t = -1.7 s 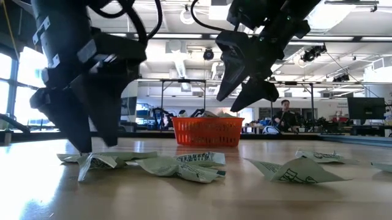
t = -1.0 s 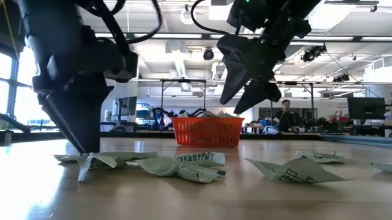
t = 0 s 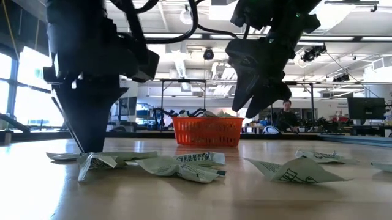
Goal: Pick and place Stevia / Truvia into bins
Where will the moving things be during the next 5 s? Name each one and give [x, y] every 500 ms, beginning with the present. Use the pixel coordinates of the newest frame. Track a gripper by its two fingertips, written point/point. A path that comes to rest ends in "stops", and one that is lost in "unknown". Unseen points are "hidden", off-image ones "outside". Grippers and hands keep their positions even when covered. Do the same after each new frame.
pale green sweetener packet: [70, 156] [90, 154] [110, 151] [118, 150] [118, 150] [118, 149] [120, 147] [176, 84] [211, 95] [213, 114] [213, 114]
robot's left gripper: [88, 153]/[96, 162] [94, 156]/[94, 157] [143, 119]/[143, 119] [152, 100]/[154, 101] [106, 137]/[108, 142] [115, 149]/[119, 155] [123, 153]/[124, 154] [175, 89]/[175, 89] [212, 96]/[214, 96] [203, 98]/[208, 97] [175, 77]/[175, 77]
robot's right gripper: [235, 111]/[246, 119] [234, 107]/[245, 115] [250, 45]/[262, 56] [275, 46]/[287, 56] [269, 63]/[281, 70] [267, 64]/[280, 72] [267, 64]/[280, 72] [292, 75]/[303, 79] [322, 75]/[330, 78] [321, 73]/[328, 77] [339, 99]/[327, 107]

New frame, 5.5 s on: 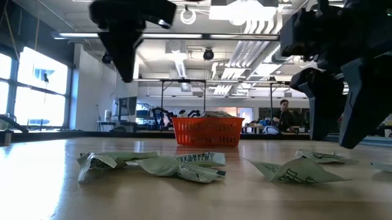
pale green sweetener packet: [325, 157] [325, 157] [305, 153] [220, 81] [219, 99] [218, 114] [218, 114] hidden [221, 116] stops
robot's left gripper: [132, 81]/[130, 83] [91, 59]/[94, 53] [78, 51]/[84, 43] [69, 65]/[76, 57] [71, 86]/[74, 67] [73, 87]/[76, 70] [74, 87]/[78, 70] [74, 87]/[78, 70] [78, 86]/[83, 70] stops
robot's right gripper: [346, 147]/[317, 143] [329, 167]/[308, 162] [292, 160]/[292, 160] [212, 81]/[212, 81] [203, 87]/[212, 94] [207, 89]/[213, 92] [208, 113]/[208, 113] [203, 123]/[203, 123] [200, 100]/[200, 100] [211, 120]/[211, 120] [190, 87]/[191, 88]

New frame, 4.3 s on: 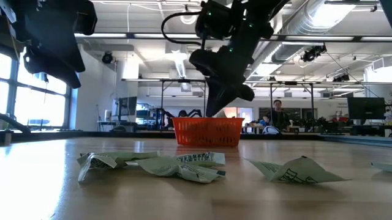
pale green sweetener packet: [388, 167] [388, 167] [388, 167] [388, 167] [388, 167] [360, 160] [296, 135] [215, 100] hidden hidden hidden
robot's left gripper: [79, 86]/[83, 70] [78, 86]/[83, 70] [86, 96]/[89, 80] [107, 94]/[102, 79] [105, 100]/[99, 86] [107, 100]/[102, 87] [109, 99]/[105, 87] [109, 100]/[107, 87] [109, 100]/[110, 86] [109, 109]/[110, 85] [135, 120]/[128, 108]
robot's right gripper: [208, 116]/[208, 116] [196, 100]/[196, 100] [215, 79]/[216, 81] [347, 42]/[339, 59] outside outside [247, 126]/[248, 126] [208, 103]/[210, 104] [201, 93]/[208, 99] [248, 103]/[256, 112] [346, 104]/[360, 122]

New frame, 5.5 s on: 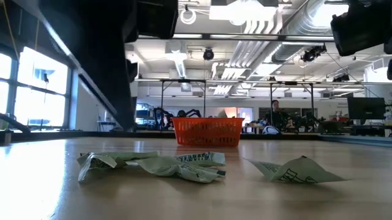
pale green sweetener packet: [127, 157] [127, 159] [133, 156] [158, 115] [189, 73] hidden hidden hidden hidden hidden hidden
pale green sweetener packet: [297, 171] [297, 171] [297, 171] [297, 171] [297, 171] [297, 171] [297, 171] [288, 169] [272, 166] [246, 151] [243, 147]
crumpled green sweetener packet: [99, 164] [92, 163] stops
pale green sweetener packet: [198, 159] [198, 159] [198, 159] [198, 159] [198, 159] [198, 159] [198, 159] [198, 159] [198, 159] [190, 158] [187, 157]
robot's left gripper: [129, 130]/[125, 115] [124, 162]/[122, 163] [144, 157]/[147, 158] [145, 129]/[145, 129] [195, 73]/[195, 73] [196, 90]/[200, 88] [157, 67]/[149, 63] [84, 73]/[77, 73] [63, 81]/[57, 82] [62, 81]/[56, 82] [58, 80]/[52, 83]
robot's right gripper: outside outside outside outside outside outside [358, 65]/[345, 96] [313, 126]/[291, 136] [315, 182]/[275, 160] [251, 166]/[257, 161] [255, 143]/[254, 139]

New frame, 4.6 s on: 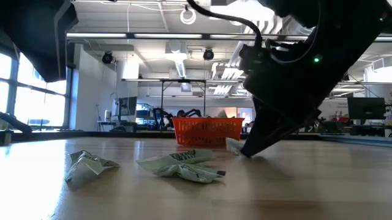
pale green sweetener packet: [241, 147] [244, 147] [247, 147] [241, 128] [228, 96] [229, 111] [234, 137] [236, 148] [234, 148] [229, 146] [219, 150]
robot's left gripper: [61, 81]/[56, 82] [58, 80]/[51, 83] [62, 79]/[57, 82] [63, 79]/[59, 83] [83, 71]/[83, 71] [106, 36]/[104, 13] [74, 65]/[69, 42] [76, 69]/[69, 47] [75, 71]/[69, 49] [71, 77]/[65, 57] [72, 80]/[67, 62]
robot's right gripper: [248, 157]/[255, 153] [261, 150]/[261, 147] [234, 144]/[250, 143] [238, 158]/[247, 156] [226, 96]/[226, 96] [206, 87]/[209, 90] [235, 98]/[239, 104] [238, 136]/[238, 134] [232, 143]/[241, 143] [234, 161]/[241, 162] [197, 112]/[197, 112]

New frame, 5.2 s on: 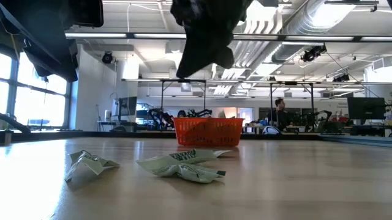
pale green sweetener packet: [214, 154] [214, 154] [215, 155] [216, 139] [199, 89] [207, 108] [209, 116] stops
crumpled green sweetener packet: [90, 164] [90, 164] [90, 164] [90, 164] [90, 164] [90, 164] [90, 164] [90, 164] [96, 159] [106, 150] [155, 104]
robot's left gripper: [73, 81]/[67, 63] [72, 81]/[68, 63] [70, 83]/[66, 65] [66, 86]/[61, 69] [68, 89]/[64, 74] [77, 88]/[74, 74] [56, 110]/[59, 95] [71, 130]/[95, 104] [61, 173]/[84, 174] [102, 162]/[102, 162] [150, 88]/[150, 88]
robot's right gripper: [181, 79]/[181, 79] [201, 128]/[192, 128] [209, 155]/[200, 150] [233, 171]/[232, 170] [203, 86]/[203, 86] [206, 109]/[209, 109] [209, 74]/[218, 78] [249, 62]/[264, 62] [279, 57]/[293, 58] [288, 57]/[303, 58] [306, 46]/[318, 49]

